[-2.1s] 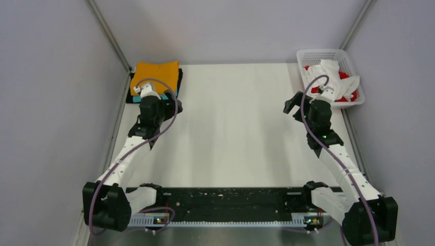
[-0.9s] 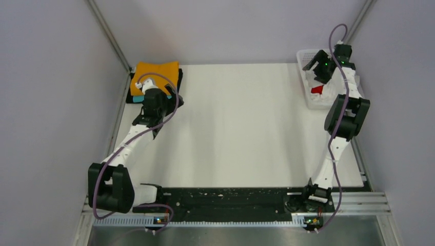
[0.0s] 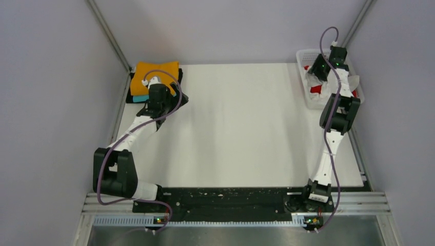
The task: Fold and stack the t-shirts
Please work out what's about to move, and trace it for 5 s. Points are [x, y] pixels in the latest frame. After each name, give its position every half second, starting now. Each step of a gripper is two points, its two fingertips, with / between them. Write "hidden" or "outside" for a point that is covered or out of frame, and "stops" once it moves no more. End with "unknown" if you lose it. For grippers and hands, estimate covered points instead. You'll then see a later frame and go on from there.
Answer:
white t-shirt: [331, 77] [330, 77] [327, 68] [316, 41] [253, 63] [235, 119] [239, 130] stops
robot's left gripper: [172, 107]/[187, 97] [172, 110]/[187, 100] [169, 110]/[184, 99] [167, 109]/[182, 99] [161, 111]/[176, 100] [153, 116]/[169, 105] [175, 135]/[190, 127] [194, 160]/[210, 156] [199, 166]/[211, 164] [207, 161]/[207, 161] [200, 150]/[200, 150]
robot's right gripper: [307, 73]/[315, 77] [312, 76]/[312, 76] [329, 44]/[329, 44] outside [246, 15]/[246, 14] [263, 94]/[276, 94] [262, 111]/[280, 109] [276, 120]/[296, 125] [282, 120]/[301, 128] [283, 123]/[300, 130] [281, 124]/[295, 130]

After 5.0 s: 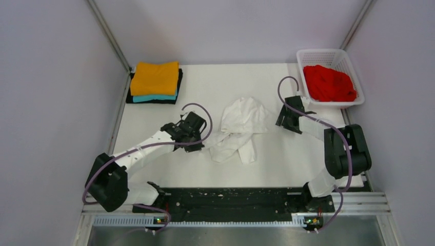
white t-shirt: [241, 130] [234, 128] [223, 113] [232, 83] [215, 109] [219, 133] [235, 146] [235, 146] [235, 145] [234, 140] [234, 124]
robot's left gripper: [200, 149]/[200, 149] [194, 141]/[194, 141] [178, 83]/[178, 83] [126, 45]/[126, 45] [71, 46]/[71, 46] [157, 24]/[157, 24] [186, 81]/[202, 82] [181, 87]/[199, 85] [188, 114]/[204, 110] [193, 105]/[209, 100] [199, 89]/[212, 82]
robot's right gripper: [281, 124]/[294, 129] [286, 124]/[286, 124] [301, 67]/[302, 67] [357, 15]/[358, 15] [387, 36]/[387, 36] [326, 54]/[326, 54] [282, 91]/[296, 96] [276, 95]/[294, 100] [273, 115]/[290, 120] [272, 110]/[289, 115] [273, 96]/[290, 102]

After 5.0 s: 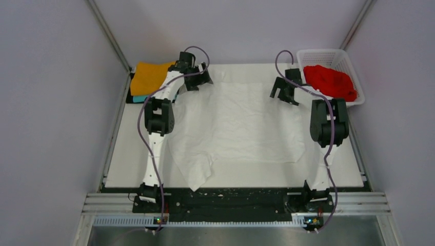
white t-shirt: [234, 125] [233, 120] [233, 120] [233, 120] [233, 120] [233, 120] [233, 120] [233, 120] [234, 118] [235, 113] [236, 108]
robot's left gripper: [198, 90]/[212, 84] [201, 86]/[213, 79] [194, 89]/[210, 83] [182, 157]/[200, 151] [181, 185]/[194, 180] [191, 181]/[197, 179] [196, 178]/[196, 178] [200, 172]/[200, 172] [199, 159]/[199, 159] [199, 128]/[199, 128] [196, 110]/[196, 110]
robot's right gripper: [273, 97]/[290, 102] [274, 93]/[290, 97] [287, 107]/[306, 114] [294, 132]/[312, 143] [294, 135]/[311, 146] [293, 137]/[311, 148] [294, 147]/[310, 159] [295, 155]/[301, 161] [297, 154]/[297, 155] [297, 140]/[297, 140] [296, 125]/[296, 125]

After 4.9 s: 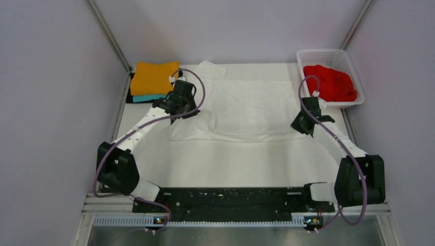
white t-shirt: [236, 109] [237, 105] [237, 105] [237, 105] [237, 112] [236, 137] [236, 147] stops
robot's left gripper: [196, 112]/[196, 112] [197, 98]/[197, 98] [190, 90]/[205, 85] [193, 109]/[209, 103] [190, 128]/[206, 121] [189, 160]/[205, 152] [181, 170]/[199, 161] [191, 122]/[209, 115] [186, 89]/[203, 86] [194, 94]/[207, 92] [201, 95]/[201, 95]
robot's right gripper: [296, 127]/[296, 127] [295, 116]/[295, 116] [292, 102]/[301, 108] [269, 112]/[286, 118] [270, 124]/[287, 129] [274, 147]/[291, 156] [275, 154]/[292, 165] [282, 125]/[299, 135] [285, 119]/[303, 128] stops

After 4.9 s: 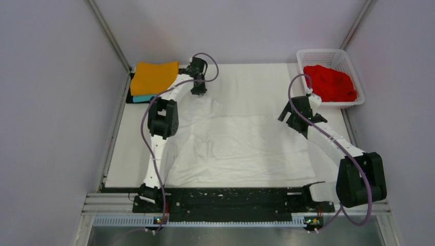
white t-shirt: [236, 147] [236, 147] [236, 147] [236, 147] [236, 148] [238, 151] [240, 157] [240, 160] [240, 161] [240, 161] [240, 156]
robot's left gripper: [199, 95]/[202, 94] [200, 100]/[200, 100] [200, 95]/[200, 95] [199, 99]/[199, 99] [199, 101]/[199, 101] [197, 114]/[197, 114] [194, 132]/[194, 132] [185, 144]/[185, 144] [182, 162]/[183, 162] [179, 164]/[197, 156] [190, 150]/[206, 141]
robot's right gripper: [285, 118]/[302, 127] [283, 101]/[300, 108] [289, 108]/[304, 113] [297, 114]/[301, 116] [299, 116]/[299, 116] [298, 119]/[298, 119] [302, 126]/[302, 126] [304, 128]/[305, 128] [305, 140]/[306, 140] [293, 136]/[314, 143] [267, 139]/[284, 143]

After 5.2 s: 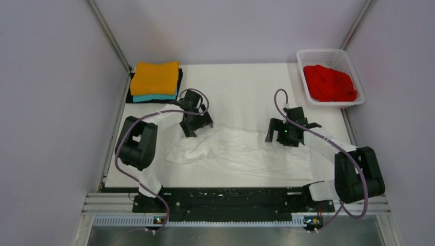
white t-shirt: [241, 154] [242, 133] [239, 125] [239, 125] [239, 125] [239, 125] [239, 127] [240, 131] [239, 121] [238, 112] [238, 110]
robot's left gripper: [196, 136]/[211, 127] [234, 85]/[244, 75] [243, 81]/[250, 70] [228, 85]/[244, 77] [205, 172]/[224, 167] [215, 178]/[222, 176] [219, 179]/[219, 179] [217, 185]/[217, 185] [222, 147]/[222, 147] [221, 119]/[221, 119] [223, 110]/[223, 110]
robot's right gripper: [266, 141]/[283, 144] [242, 165]/[257, 164] [236, 167]/[251, 164] [249, 159]/[267, 159] [256, 173]/[273, 174] [254, 176]/[265, 176] [261, 180]/[262, 180] [265, 186]/[265, 186] [258, 158]/[258, 158] [258, 125]/[258, 125] [257, 116]/[257, 116]

